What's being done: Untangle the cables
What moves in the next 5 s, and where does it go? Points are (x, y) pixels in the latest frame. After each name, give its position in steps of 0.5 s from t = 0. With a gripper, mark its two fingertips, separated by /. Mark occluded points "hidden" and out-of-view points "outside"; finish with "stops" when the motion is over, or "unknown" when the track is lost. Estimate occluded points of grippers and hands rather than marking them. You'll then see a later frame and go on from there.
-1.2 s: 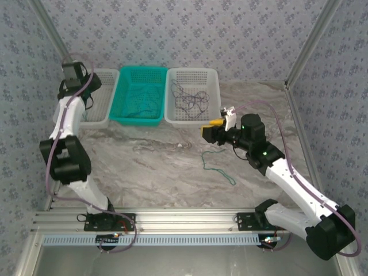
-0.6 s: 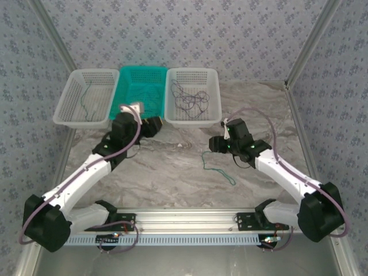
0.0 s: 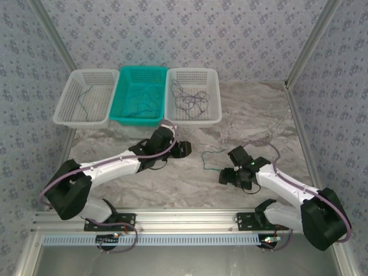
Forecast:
green cable: (216, 167) (224, 156) (223, 138) (219, 128) (215, 128) (195, 112) (137, 85) (100, 85) (93, 98) stops
robot's left gripper: (181, 147)/(190, 147) (181, 143)/(191, 142) (187, 132)/(197, 129) (199, 123)/(207, 118) (201, 122)/(201, 122) (187, 112)/(187, 112) (103, 65)/(103, 65) (79, 78)/(83, 75) (91, 85)/(104, 75) (128, 125)/(149, 125) (99, 144)/(121, 138)
robot's right gripper: (223, 181)/(239, 184) (230, 178)/(230, 178) (232, 161)/(232, 161) (214, 148)/(214, 148) (233, 135)/(233, 136) (234, 118)/(240, 124) (229, 120)/(243, 127) (228, 125)/(243, 132) (224, 125)/(240, 131) (235, 118)/(255, 124) (255, 129)/(276, 136)

